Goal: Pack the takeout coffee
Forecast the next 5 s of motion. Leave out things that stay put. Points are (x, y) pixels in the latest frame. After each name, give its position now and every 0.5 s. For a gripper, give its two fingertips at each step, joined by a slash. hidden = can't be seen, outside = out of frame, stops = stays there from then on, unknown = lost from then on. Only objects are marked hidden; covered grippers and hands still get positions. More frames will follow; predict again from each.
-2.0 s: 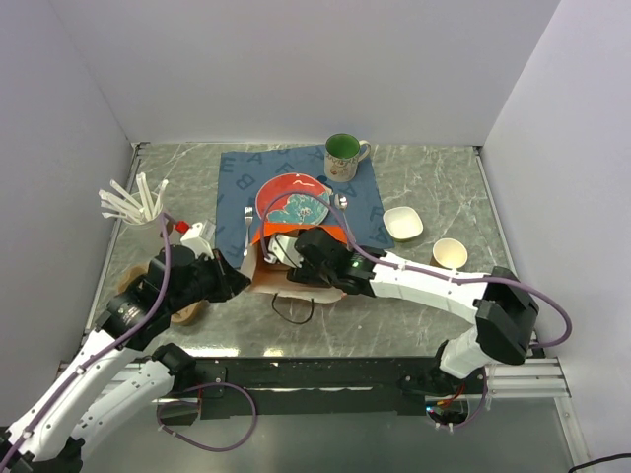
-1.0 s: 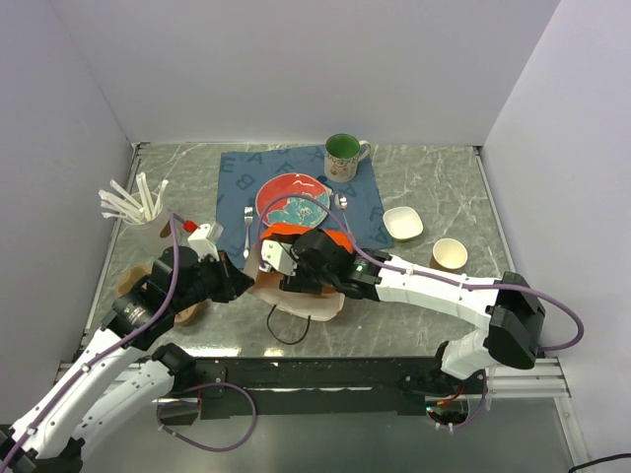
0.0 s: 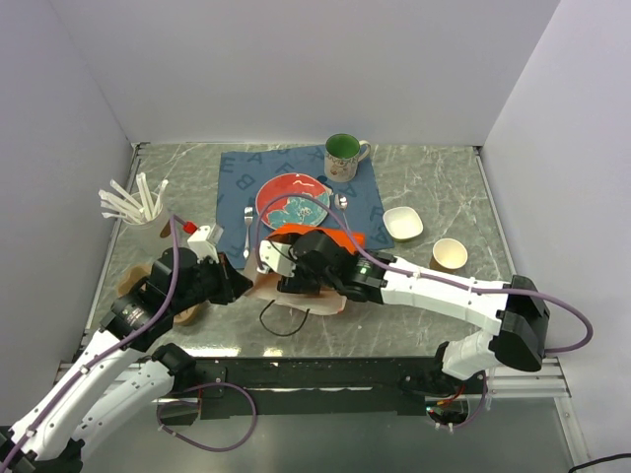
robot's right gripper: (298, 277)/(304, 248) (297, 282)/(302, 254) (297, 278)/(302, 251) (295, 276)/(299, 249) (290, 274)/(295, 247) (284, 278)/(289, 250) (280, 271)/(287, 245) (278, 267)/(287, 241) (285, 270)/(293, 244) (310, 266)/(316, 239) (309, 276)/(311, 248)

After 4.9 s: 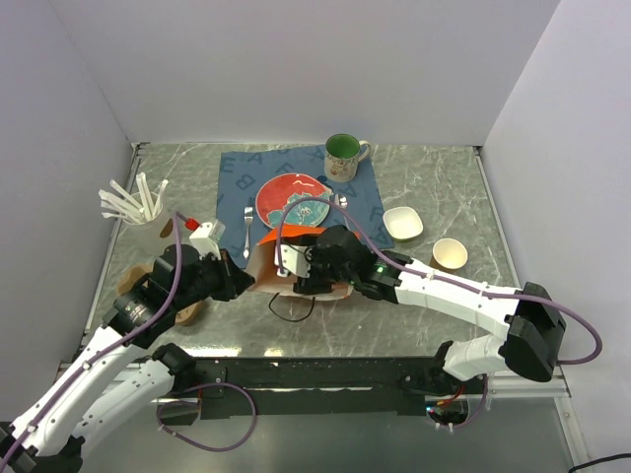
robot's right gripper: (306, 276)/(309, 248) (315, 274)/(317, 246) (317, 270)/(320, 243) (314, 265)/(320, 239) (311, 263)/(318, 237) (314, 263)/(321, 238) (317, 267)/(324, 241) (315, 265)/(322, 238) (310, 262)/(318, 236) (309, 259)/(319, 235) (312, 260)/(323, 235)

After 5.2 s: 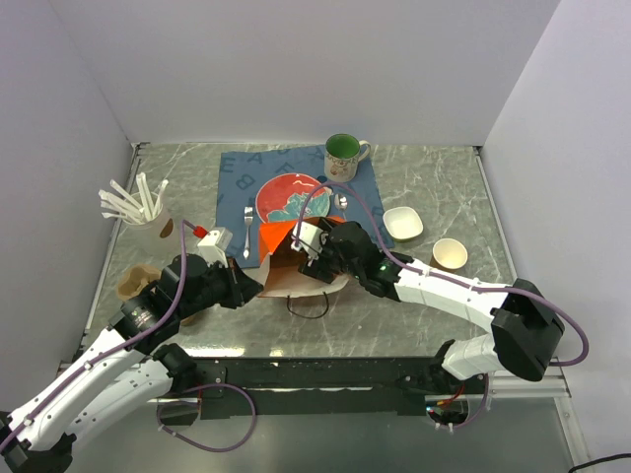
robot's right gripper: (313, 263)/(325, 235) (317, 260)/(327, 237) (315, 257)/(325, 233) (313, 252)/(322, 228) (311, 250)/(321, 226) (307, 251)/(318, 227) (311, 257)/(323, 234) (308, 256)/(321, 234) (310, 262)/(325, 234) (314, 265)/(328, 234) (322, 268)/(337, 237)

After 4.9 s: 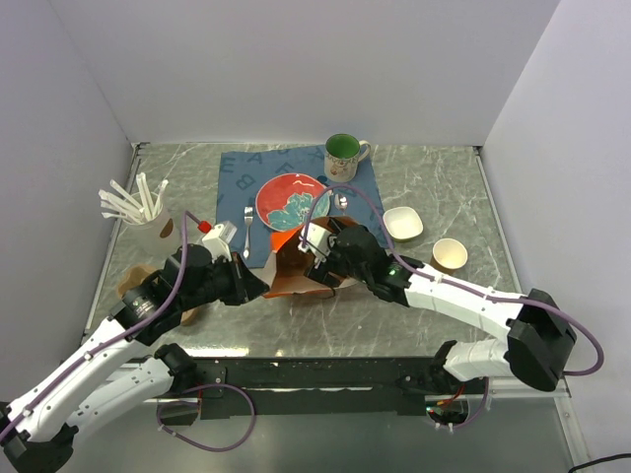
orange paper bag: (312, 258) (314, 255) (315, 254) (315, 253) (315, 255) (315, 254) (315, 252) (316, 252) (317, 250) (324, 250) (331, 250)
coffee cup with black lid: hidden hidden (335, 263) (336, 261) (334, 261) (332, 260) (331, 258) (332, 257) (335, 262) hidden (348, 260)
robot's left gripper: (267, 286)/(267, 286) (269, 283)/(269, 283) (268, 281)/(268, 281) (269, 280)/(269, 280) (269, 283)/(269, 283) (270, 283)/(270, 283) (270, 281)/(270, 281) (270, 281)/(271, 281) (269, 267)/(274, 267) (265, 252)/(277, 253) (263, 214)/(279, 216)
robot's right gripper: (320, 267)/(335, 236) (327, 266)/(342, 235) (332, 265)/(344, 240) (334, 261)/(346, 236) (331, 259)/(338, 243) (329, 261)/(337, 245) (334, 250)/(339, 242) (332, 250)/(338, 240) (332, 252)/(340, 241) (327, 243)/(338, 229) (329, 227)/(342, 214)

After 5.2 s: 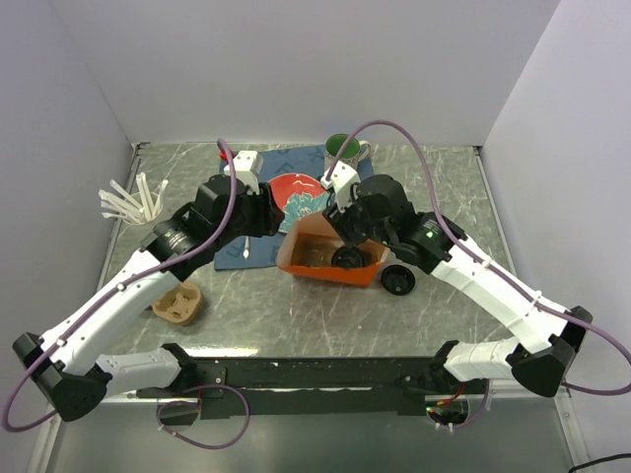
orange paper bag: (333, 250) (345, 255) (344, 261) (347, 262) (348, 265) (348, 273) (344, 290) (351, 279) (349, 277) (351, 275) (341, 273)
coffee cup with black lid: (348, 260) (359, 262) (357, 267) (361, 266) (362, 270) (360, 280) (356, 296) hidden hidden hidden (354, 281)
robot's left gripper: (268, 213)/(283, 215) (283, 196)/(298, 201) (305, 219)/(317, 230) (315, 226)/(325, 240) (323, 223)/(326, 228) (312, 219)/(312, 219) (302, 261)/(307, 265) (307, 240)/(320, 252) (328, 223)/(340, 238) (350, 226)/(350, 226) (336, 225)/(336, 225)
robot's right gripper: (335, 226)/(349, 213) (339, 229)/(353, 215) (339, 232)/(353, 218) (338, 234)/(351, 220) (338, 235)/(351, 221) (340, 265)/(358, 241) (338, 267)/(354, 248) (340, 283)/(353, 259) (341, 286)/(353, 262) (346, 292)/(357, 267) (354, 285)/(366, 263)

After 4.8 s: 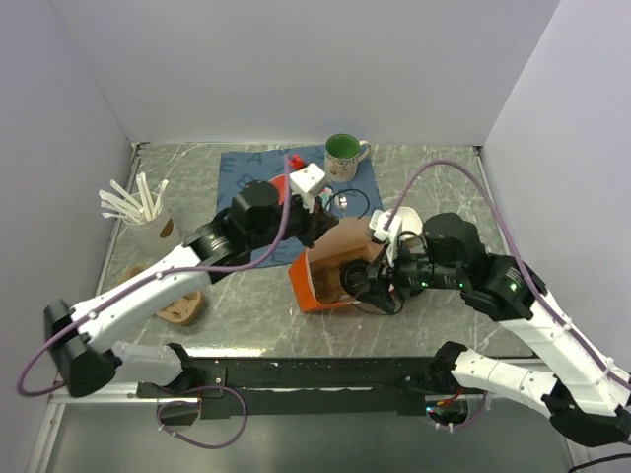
orange paper bag: (342, 266) (339, 283) (326, 292) (321, 284) (318, 281) (316, 284) stops
coffee cup with black lid: (357, 277) (351, 288) (334, 302) (326, 285) (322, 279) (321, 282) (321, 285) (322, 290) (324, 291) (327, 291) (329, 295)
robot's left gripper: (338, 220)/(338, 220) (332, 249)/(332, 249) (320, 249)/(320, 249) (313, 238)/(313, 238) (315, 237)/(315, 237) (310, 248)/(310, 248) (308, 251)/(308, 251) (309, 248)/(309, 248) (308, 246)/(308, 246) (305, 238)/(305, 238) (307, 243)/(307, 243)
robot's right gripper: (356, 295)/(366, 270) (349, 261)/(364, 244) (356, 255)/(373, 241) (371, 235)/(394, 224) (376, 244)/(400, 236) (368, 248)/(390, 238) (362, 256)/(381, 246) (344, 253)/(346, 251) (333, 261)/(333, 261) (324, 271)/(324, 271) (323, 275)/(323, 275)

